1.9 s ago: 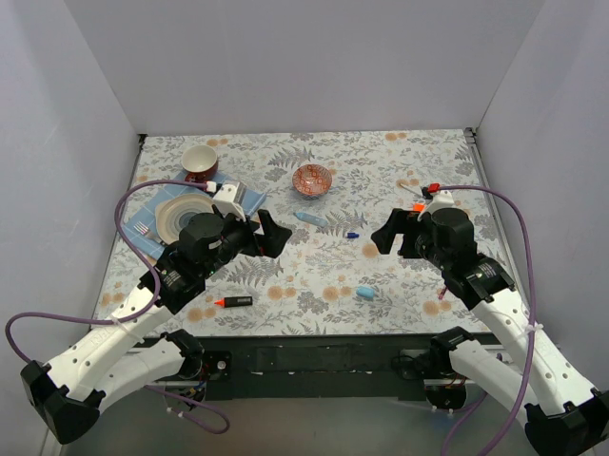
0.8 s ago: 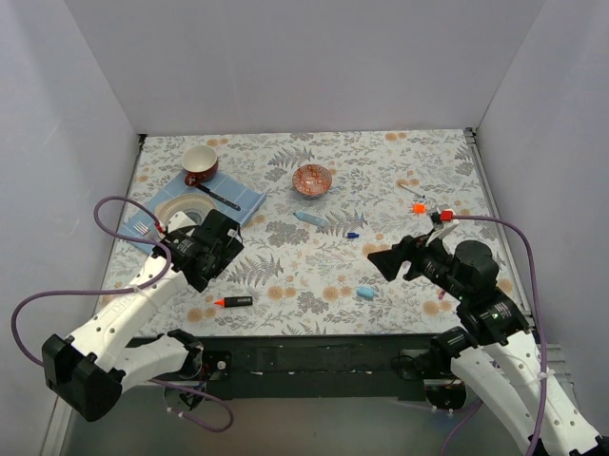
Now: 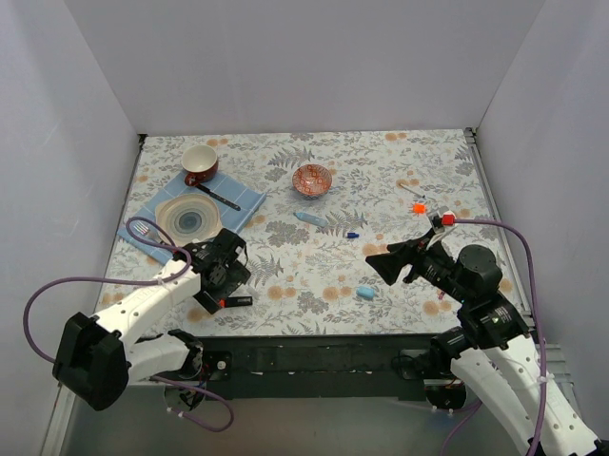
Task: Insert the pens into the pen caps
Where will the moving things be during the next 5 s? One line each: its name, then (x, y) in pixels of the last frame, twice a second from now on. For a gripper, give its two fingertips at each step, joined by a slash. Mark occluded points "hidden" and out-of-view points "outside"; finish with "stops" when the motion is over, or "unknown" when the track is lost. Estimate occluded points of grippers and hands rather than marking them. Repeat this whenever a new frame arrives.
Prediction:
black highlighter with orange tip: (233, 302) (233, 302) (234, 304) (238, 303) (246, 282) (261, 259) (267, 255) (268, 255) (276, 247) (282, 249) (286, 259)
robot's left gripper: (219, 306)/(241, 283) (219, 313)/(239, 292) (221, 313)/(236, 298) (228, 303)/(234, 297) (234, 275)/(240, 268) (255, 255)/(261, 249) (265, 253)/(270, 248) (265, 253)/(271, 247) (275, 245)/(286, 244) (289, 253)/(290, 254) (294, 266)/(295, 267)
robot's right gripper: (367, 256)/(387, 246) (369, 256)/(388, 245) (371, 256)/(391, 246) (367, 260)/(386, 253) (352, 267)/(367, 265) (296, 279)/(308, 274) (270, 272)/(277, 268) (273, 272)/(274, 272) (280, 265)/(281, 264) (280, 271)/(281, 266) (297, 262)/(306, 248)

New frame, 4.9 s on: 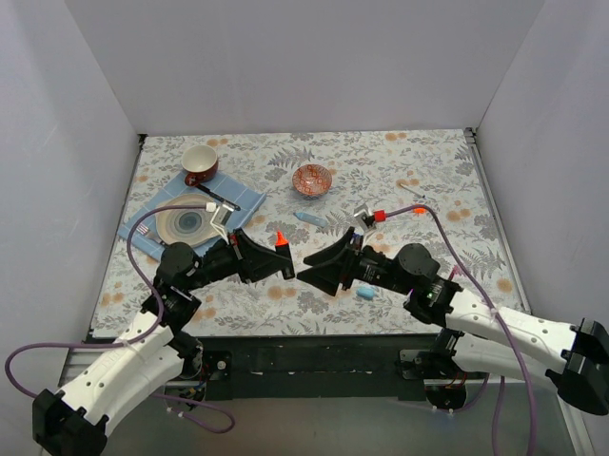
black highlighter with orange tip: (285, 255) (290, 271) (290, 272) (291, 261) (288, 258) (272, 250) (256, 241) (252, 239) (254, 241) stops
robot's left gripper: (291, 259)/(292, 260) (296, 276)/(296, 277) (296, 276)/(296, 278) (297, 273)/(296, 279) (297, 274)/(297, 275) (278, 253)/(281, 254) (261, 251)/(264, 252) (260, 251)/(263, 252) (262, 253)/(265, 254) stops
robot's right gripper: (297, 272)/(303, 258) (285, 259)/(293, 248) (285, 258)/(285, 258) (287, 247)/(287, 246) (286, 242)/(286, 242) (321, 246)/(334, 243) (357, 273)/(375, 278) (368, 281)/(381, 295) (363, 279)/(373, 296) (366, 276)/(376, 292) (417, 218)/(430, 233)

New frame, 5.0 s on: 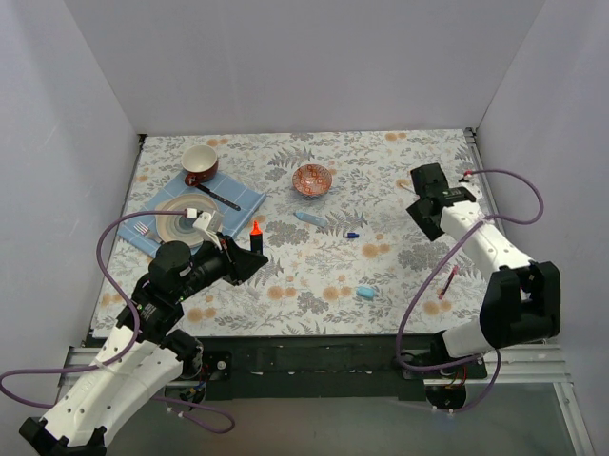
black highlighter with orange tip: (256, 244) (258, 243) (261, 243) (259, 243) (253, 242) (230, 235) (218, 233) (217, 233) (220, 234) stops
orange highlighter cap: hidden (419, 207) (419, 207) (420, 208) hidden hidden hidden hidden (331, 293) stops
robot's left gripper: (264, 256)/(267, 257) (265, 255)/(269, 256) (267, 256)/(271, 257) (267, 255)/(270, 256) (262, 253)/(265, 254) (241, 244)/(244, 244) (230, 240)/(234, 240) (229, 240)/(232, 240) (231, 241)/(235, 241) stops
robot's right gripper: (417, 218)/(430, 233) (417, 199)/(434, 205) (414, 203)/(430, 206) (415, 206)/(423, 206) (341, 224)/(346, 217) (336, 286)/(336, 276) (331, 298)/(329, 289) (325, 298)/(321, 277) (309, 274)/(324, 264) (327, 290)/(347, 289) (328, 290)/(341, 289)

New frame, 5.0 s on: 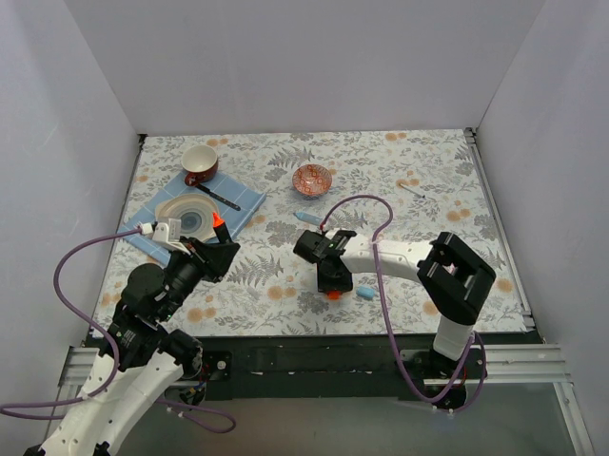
black highlighter with orange tip: (224, 235) (224, 235) (242, 236) (266, 254) (278, 264) (286, 264) (288, 264) (288, 264) (290, 267) (293, 265) (287, 259)
orange highlighter cap: (333, 294) (333, 294) (334, 295) (336, 292) hidden (296, 237) (291, 237) (289, 240) (290, 249) (296, 246) (288, 238)
robot's left gripper: (234, 242)/(238, 242) (234, 242)/(238, 242) (252, 246)/(256, 247) (273, 269)/(276, 269) (286, 279)/(288, 279) (293, 279)/(295, 280) (294, 279)/(297, 280) (295, 277)/(297, 278) (296, 279)/(298, 279) (300, 283)/(302, 283) (296, 270)/(297, 272)
robot's right gripper: (329, 290)/(341, 290) (328, 291)/(339, 291) (331, 293)/(339, 293) (335, 287)/(343, 287) (311, 237)/(319, 236) (293, 229)/(301, 229) (287, 229)/(295, 229) (285, 235)/(293, 235) (287, 245)/(295, 245) (293, 251)/(304, 252) (287, 265)/(312, 258)

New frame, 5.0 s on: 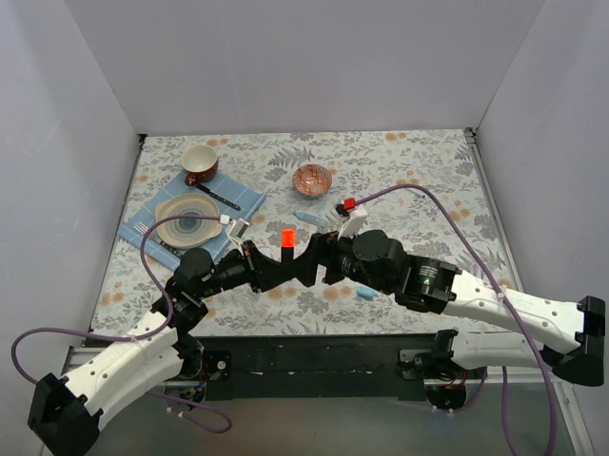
black highlighter with orange tip: (286, 258) (284, 266) (277, 283) (278, 284) (279, 284) (287, 279) (296, 274) (299, 269) (302, 266) (303, 264) (301, 260)
orange highlighter cap: (287, 237) (289, 246) (283, 263) (284, 265) (284, 266) (293, 262) (301, 258) (305, 252) (308, 250) (310, 248) (307, 243)
robot's left gripper: (295, 271)/(297, 272) (291, 278)/(292, 281) (285, 293)/(285, 297) (286, 295)/(286, 299) (286, 295)/(286, 299) (294, 288)/(295, 291) (300, 288)/(300, 291) (305, 281)/(306, 284) (307, 273)/(308, 276) (307, 276)/(307, 279) (304, 270)/(304, 273)
robot's right gripper: (287, 264)/(312, 256) (285, 252)/(299, 224) (278, 272)/(285, 246) (278, 269)/(280, 251) (279, 262)/(279, 261) (290, 256)/(290, 255) (299, 257)/(299, 257) (300, 250)/(301, 250) (303, 243)/(304, 242) stops

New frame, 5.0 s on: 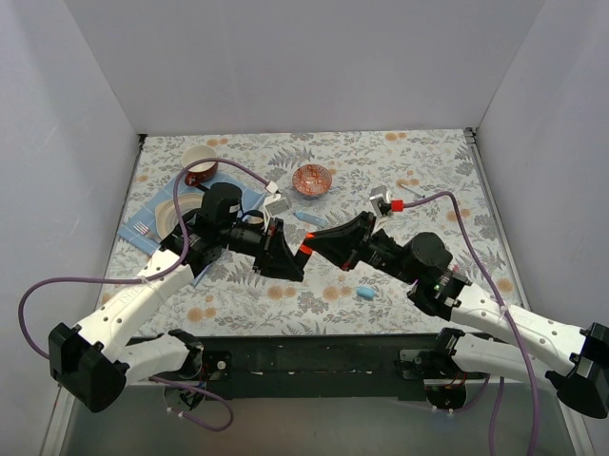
black highlighter with orange tip: (301, 259) (299, 259) (301, 254) (300, 252) (306, 272) (307, 281) stops
orange highlighter cap: (307, 243) (308, 244) (311, 238) (305, 234) (306, 253) hidden (304, 266) stops
robot's left gripper: (304, 270)/(304, 273) (301, 270)/(302, 273) (307, 266)/(307, 269) (301, 249)/(304, 250) (310, 278)/(315, 277) (303, 286)/(314, 284) (291, 261)/(325, 255) (250, 245)/(287, 244) (234, 247)/(272, 249) stops
robot's right gripper: (303, 244)/(303, 244) (301, 249)/(301, 248) (311, 244)/(313, 243) (339, 266)/(356, 259) (345, 282)/(365, 277) (342, 292)/(363, 287) (351, 299)/(374, 298) (373, 279)/(393, 284) (442, 270)/(454, 282) (448, 279)/(461, 292) (448, 274)/(448, 275)

